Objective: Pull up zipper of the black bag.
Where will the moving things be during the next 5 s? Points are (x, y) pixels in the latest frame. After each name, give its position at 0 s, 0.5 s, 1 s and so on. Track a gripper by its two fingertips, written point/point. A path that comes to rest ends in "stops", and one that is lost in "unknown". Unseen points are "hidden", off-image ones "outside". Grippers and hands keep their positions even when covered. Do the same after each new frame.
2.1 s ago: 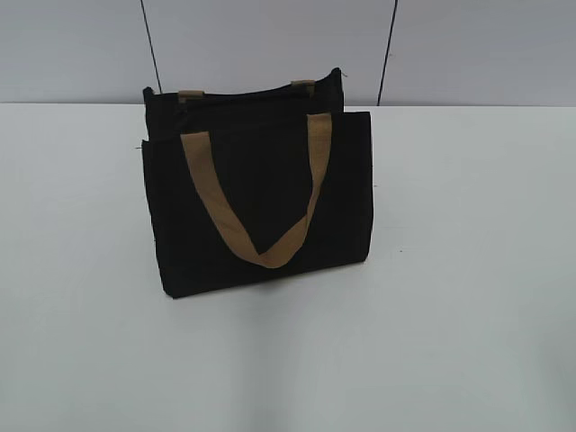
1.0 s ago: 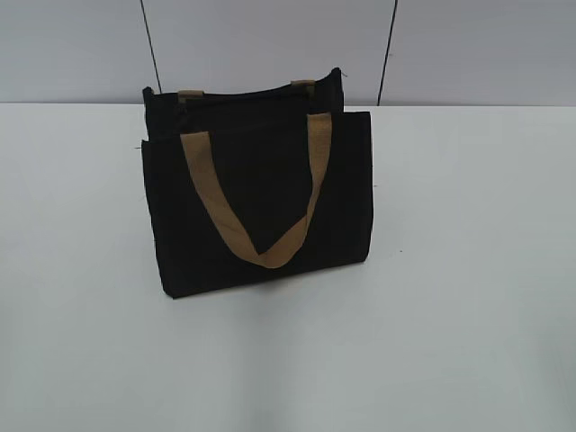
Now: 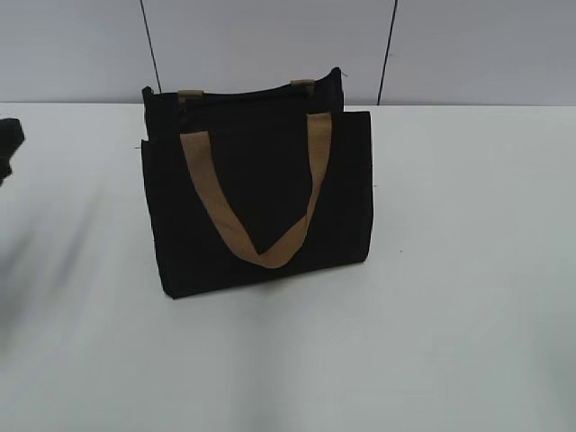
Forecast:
robot's left gripper: outside/(13, 129) (40, 176)/(83, 179) (103, 200)/(136, 209) (150, 198)/(174, 213) (172, 201)/(191, 217) (172, 211)/(173, 212) (116, 111)/(118, 112) (81, 55)/(83, 56) (102, 49)/(104, 50) (102, 37)/(104, 38) (102, 38)/(103, 38)
robot's right gripper: outside outside outside outside outside outside outside outside outside (412, 201)/(437, 154) (245, 145)/(267, 112)

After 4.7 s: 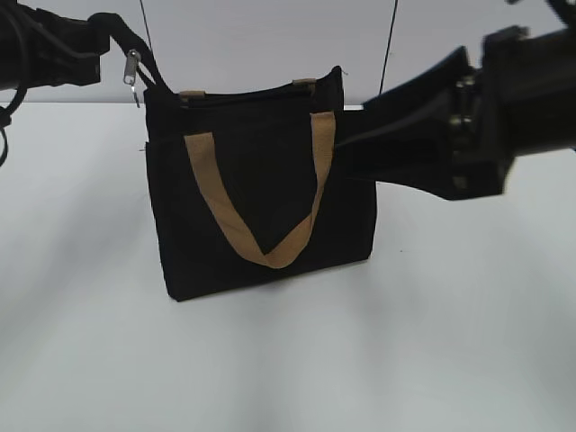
robot's left gripper: (102, 38)/(104, 38) (101, 38)/(103, 38) (100, 36)/(102, 37) (99, 35)/(101, 36) (98, 37)/(100, 38) (82, 83)/(84, 84) (81, 96)/(83, 96) (57, 128)/(59, 128) (55, 132)/(57, 132) stops
robot's right gripper: (338, 160)/(362, 118) (193, 143)/(214, 111) (119, 149)/(138, 126) (125, 114)/(150, 96) (141, 91)/(143, 90) (147, 66)/(147, 66) (207, 94)/(207, 94) (274, 92)/(274, 92) (325, 87)/(325, 87) (338, 94)/(338, 94) (337, 94)/(340, 93)

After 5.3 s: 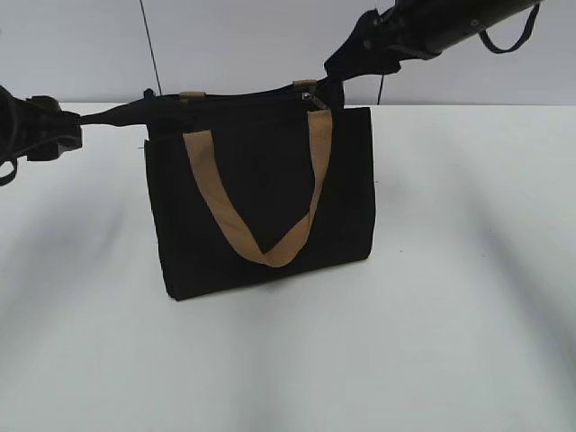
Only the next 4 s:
robot's left gripper: (39, 141)/(80, 139) (4, 151)/(51, 144) outside outside outside stops
robot's right gripper: (331, 75)/(360, 62) (344, 98)/(374, 85) (362, 69)/(392, 56) (389, 137)/(424, 112) (523, 260)/(564, 210) outside stops

